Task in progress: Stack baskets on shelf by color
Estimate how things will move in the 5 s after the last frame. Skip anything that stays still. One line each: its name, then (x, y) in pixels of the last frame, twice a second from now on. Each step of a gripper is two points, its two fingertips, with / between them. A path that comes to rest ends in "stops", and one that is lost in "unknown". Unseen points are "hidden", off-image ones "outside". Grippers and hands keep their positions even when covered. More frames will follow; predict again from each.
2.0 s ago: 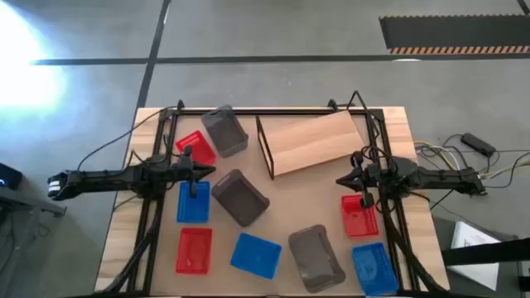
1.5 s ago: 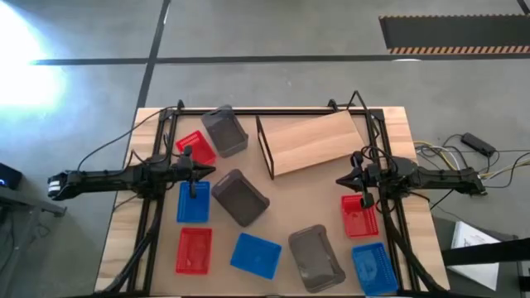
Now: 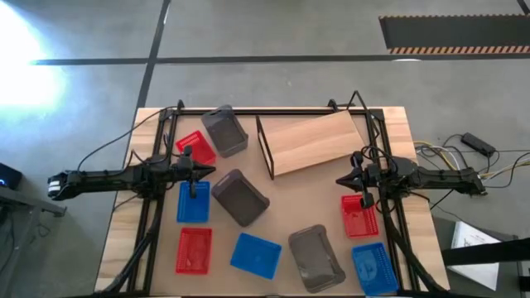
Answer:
gray translucent basket: (316, 258) (316, 258) (316, 258) (316, 258) (316, 258) (315, 258) (310, 239) (305, 160) (299, 127) (282, 143) (281, 142)
robot's right gripper: (335, 183)/(335, 183) (337, 180)/(337, 180) (355, 190)/(355, 190) (336, 227)/(336, 227) (336, 284)/(330, 271) (329, 296)/(324, 286) (319, 276)/(319, 275) (308, 189)/(308, 189) (300, 148)/(300, 148) (288, 164)/(288, 164) (284, 165)/(284, 164)

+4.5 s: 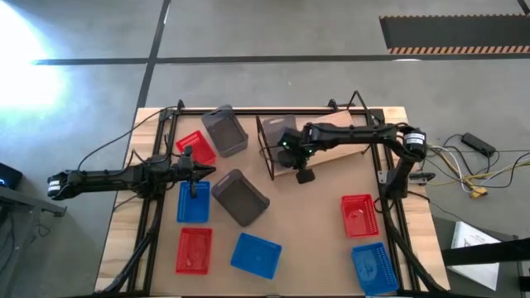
blue plastic basket: (374, 268) (374, 268) (374, 268) (374, 268) (374, 268) (374, 268) (373, 270) (372, 272) (338, 206) (329, 126) (336, 127)
robot's right gripper: (288, 164)/(288, 164) (284, 165)/(284, 164) (292, 163)/(290, 155) (312, 172)/(312, 164) (341, 227)/(342, 220) (370, 290)/(369, 281) outside/(374, 288) outside (334, 279)/(334, 279) (325, 144)/(325, 144) (335, 140)/(335, 140)

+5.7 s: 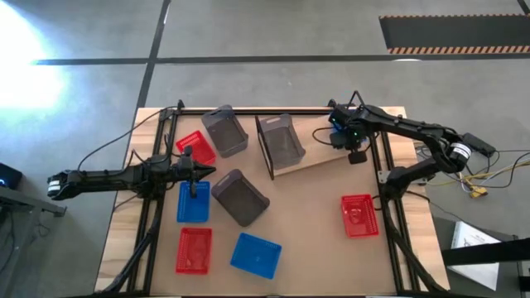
robot's right gripper: (345, 145)/(345, 145) (350, 145)/(348, 140) (356, 145)/(354, 138) (342, 135)/(342, 134) (351, 143)/(351, 143) (349, 135)/(349, 135) (354, 147)/(353, 142) (351, 143)/(351, 142) (348, 147)/(348, 147) stops

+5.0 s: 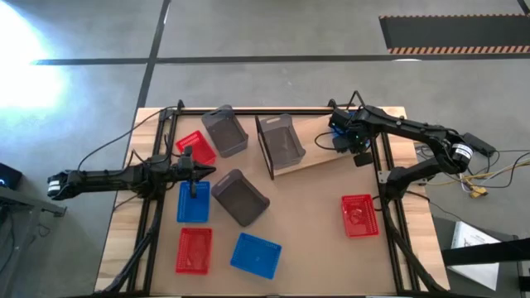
red plastic basket: (359, 215) (359, 215) (359, 215) (360, 217) (362, 218) (360, 216) (344, 217) (327, 195) (319, 142) (318, 130) (318, 131)
robot's right gripper: (351, 148)/(350, 145) (349, 156)/(348, 151) (349, 201)/(350, 199) (360, 237)/(359, 227) (359, 243)/(358, 237) (359, 244)/(358, 236) (360, 243)/(360, 243) (338, 208)/(337, 208) (329, 152)/(329, 152) (322, 143)/(322, 143) (322, 147)/(322, 146)

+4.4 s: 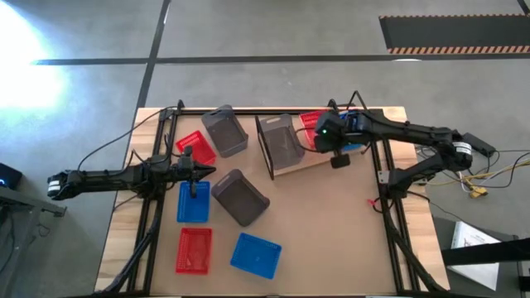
blue plastic basket: (256, 256) (256, 256) (256, 256) (256, 256) (256, 256) (256, 256) (256, 256) (257, 255) (274, 248) (321, 190) (343, 132)
robot's right gripper: (324, 142)/(324, 142) (321, 146)/(321, 146) (322, 149)/(321, 148) (322, 147)/(322, 139) (308, 190)/(307, 185) (301, 231)/(300, 228) (284, 263)/(278, 255) (280, 269)/(274, 265) (285, 266)/(285, 266) (330, 218)/(330, 218) (345, 148)/(345, 148)

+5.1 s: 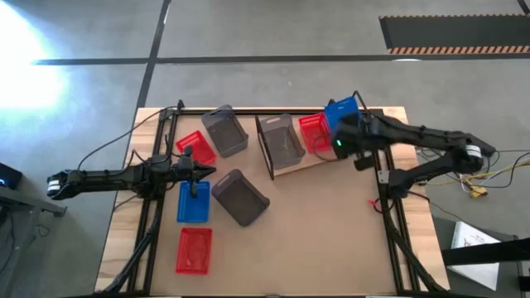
gray translucent basket: (240, 198) (240, 198) (240, 198) (240, 198) (240, 198) (240, 198) (240, 198) (240, 198) (245, 201) (266, 212) (280, 205)
robot's right gripper: (348, 142)/(348, 142) (348, 142)/(348, 142) (349, 140)/(349, 140) (350, 142)/(349, 142) (352, 140)/(350, 132) (324, 168)/(324, 164) (288, 215)/(287, 212) (264, 224)/(259, 215) (260, 221)/(258, 217) (288, 247)/(288, 247) (300, 213)/(300, 213)

